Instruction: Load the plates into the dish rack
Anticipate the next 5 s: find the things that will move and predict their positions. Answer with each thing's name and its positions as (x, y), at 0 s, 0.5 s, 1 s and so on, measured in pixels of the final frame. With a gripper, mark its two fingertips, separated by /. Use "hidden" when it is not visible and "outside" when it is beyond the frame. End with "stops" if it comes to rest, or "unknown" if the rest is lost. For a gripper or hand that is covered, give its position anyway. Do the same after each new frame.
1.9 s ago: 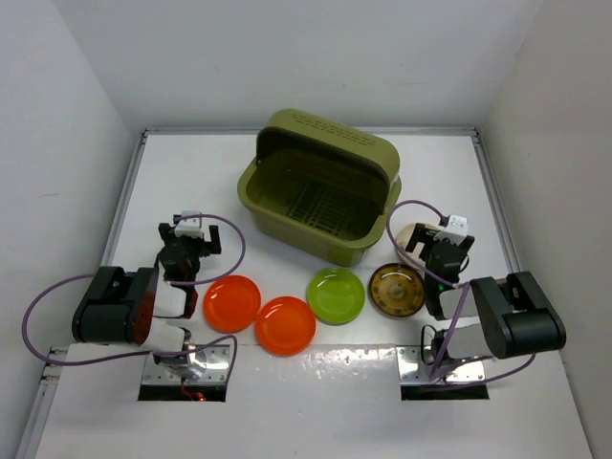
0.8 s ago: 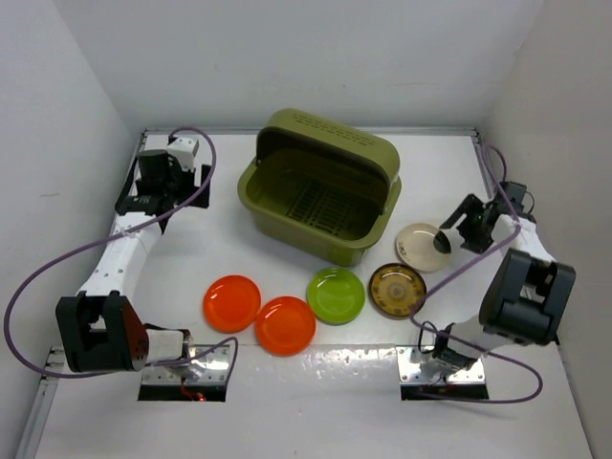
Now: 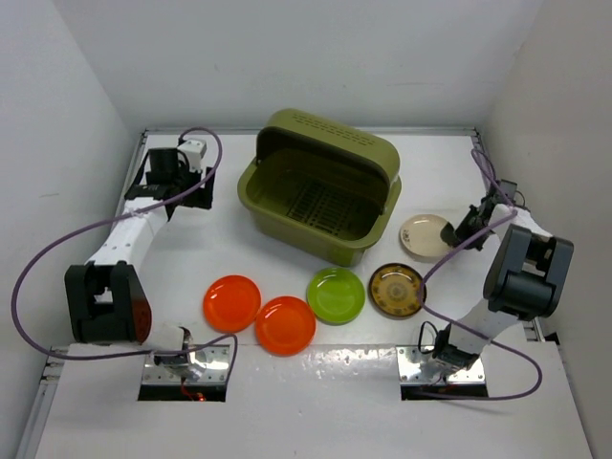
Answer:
cream plate: (427, 236) (449, 193) (401, 114) (314, 95) (293, 145) (297, 167) hidden (308, 158) hidden hidden hidden
robot's left gripper: (185, 191)/(211, 196) (189, 166)/(212, 171) (178, 152)/(202, 159) (183, 160)/(205, 164) (187, 163)/(210, 168) (231, 161)/(252, 166) (231, 173)/(252, 180) stops
robot's right gripper: (453, 244)/(453, 244) (471, 194)/(471, 194) (477, 133)/(477, 133) (345, 78)/(345, 78) (307, 151)/(307, 151) (317, 161)/(317, 161) (321, 168)/(321, 168) (319, 156)/(319, 156) (325, 152)/(325, 152) (327, 159)/(327, 159) (322, 168)/(334, 155)

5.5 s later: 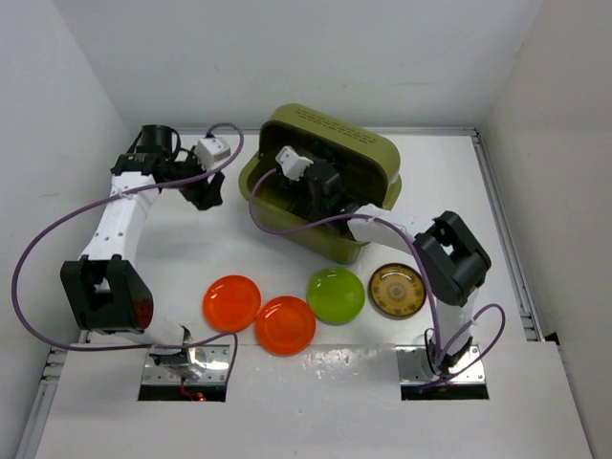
orange plate: (231, 303) (231, 303) (231, 303) (224, 297) (231, 244) (243, 229) (261, 206) (285, 176) (303, 162) (309, 174) hidden
robot's left gripper: (209, 186)/(222, 202) (215, 261)/(221, 281) (215, 281)/(221, 300) (212, 285)/(212, 285) (213, 223)/(213, 223) (223, 208)/(223, 208) (208, 151)/(235, 174) (236, 137)/(262, 156) (229, 143)/(254, 156) stops
robot's right gripper: (310, 173)/(331, 150) (306, 193)/(329, 166) (318, 216)/(343, 190) (314, 223)/(339, 196) (265, 228)/(284, 200) (253, 214)/(254, 213) (287, 148)/(287, 148) (322, 133)/(322, 132) (313, 149)/(314, 149) (317, 164)/(317, 164) (319, 148)/(319, 148)

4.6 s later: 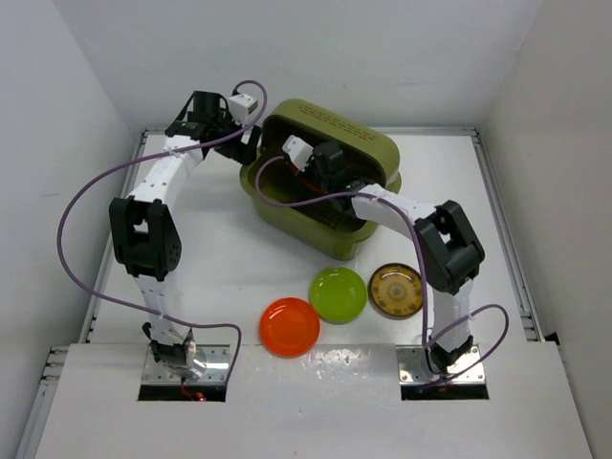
orange plate: (310, 175) hidden (314, 164) (315, 165) (315, 165) (313, 166) (314, 166) (316, 165) hidden hidden (318, 164)
robot's left gripper: (230, 144)/(255, 157) (231, 144)/(255, 158) (231, 144)/(255, 158) (231, 144)/(255, 158) (231, 144)/(255, 158) (231, 144)/(255, 159) (232, 145)/(255, 160) (232, 146)/(255, 161) (232, 148)/(255, 164) (232, 150)/(254, 166) (228, 155)/(252, 172)
robot's right gripper: (318, 164)/(318, 164) (319, 149)/(319, 148) (317, 155)/(317, 155) (318, 162)/(318, 162) (319, 174)/(325, 167) (320, 162)/(330, 152) (318, 164)/(332, 152) (323, 160)/(333, 152) (314, 164)/(334, 146) (292, 179)/(313, 156) (313, 195)/(340, 174)

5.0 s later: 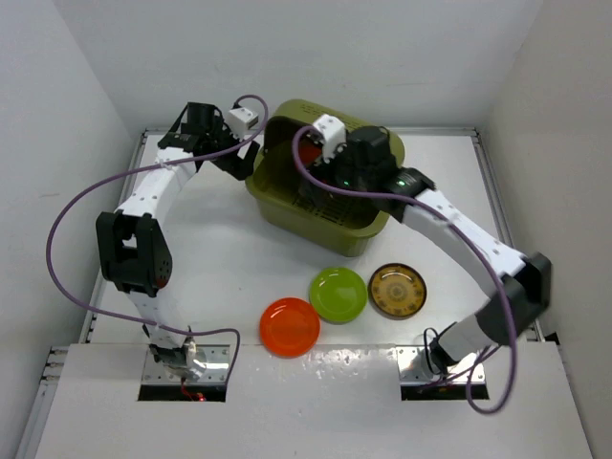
brown and yellow patterned plate: (397, 290) (397, 290) (397, 290) (394, 287) (394, 277) (422, 247) (445, 156) (336, 125) (302, 156) (304, 173) hidden
robot's left gripper: (229, 153)/(252, 171) (236, 166)/(261, 186) (239, 173)/(266, 195) (238, 185)/(265, 207) (238, 188)/(265, 210) (239, 188)/(265, 210) (243, 178)/(270, 198) (229, 157)/(260, 171) (235, 170)/(262, 181) (235, 166)/(261, 180) (233, 168)/(257, 183)
robot's right gripper: (303, 187)/(328, 165) (385, 233)/(410, 236) (415, 268)/(439, 282) (411, 290)/(423, 297) (418, 289)/(420, 290) (445, 256)/(445, 256) (482, 166)/(482, 166) (372, 98)/(372, 98) (318, 134)/(318, 134) (319, 157)/(319, 157) (324, 155)/(324, 155)

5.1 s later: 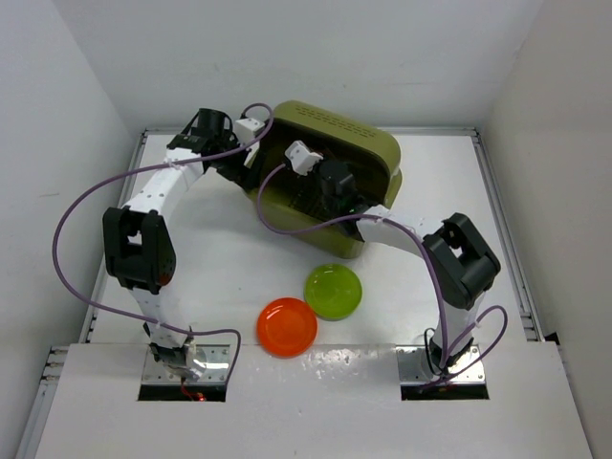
robot's right gripper: (325, 154)/(325, 154) (326, 158)/(326, 158) (323, 167)/(323, 167) (323, 167)/(323, 167) (323, 173)/(326, 170) (328, 175)/(336, 167) (327, 178)/(339, 167) (328, 176)/(340, 167) (323, 181)/(341, 166) (315, 199)/(336, 178) (309, 206)/(332, 181)

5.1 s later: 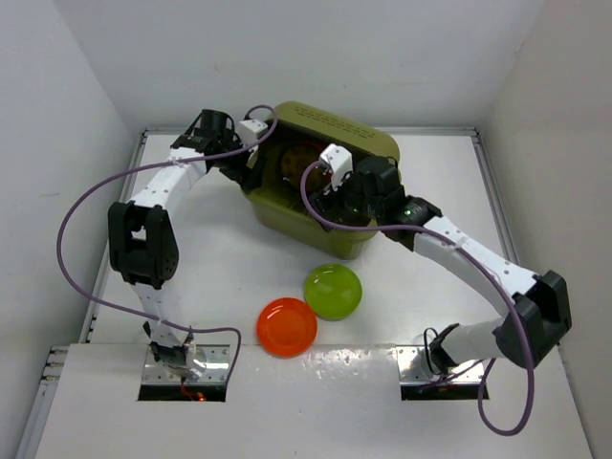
lime green plate: (333, 292) (333, 292) (333, 292) (333, 292) (334, 293) (335, 293) (326, 258) (310, 196) (301, 168) (301, 170) (298, 173)
brown and yellow patterned plate: (303, 167) (299, 170) (299, 170) (298, 170) (298, 170) (298, 170) (298, 171) (295, 173) (291, 175) (292, 173) (294, 169)
robot's right gripper: (311, 211)/(334, 186) (324, 240)/(350, 218) (353, 293)/(378, 284) (359, 295)/(377, 298) (358, 300)/(358, 300) (363, 289)/(363, 289) (348, 250)/(348, 250) (343, 152)/(343, 152) (317, 143)/(317, 143) (315, 156)/(315, 156) (313, 162)/(313, 162)

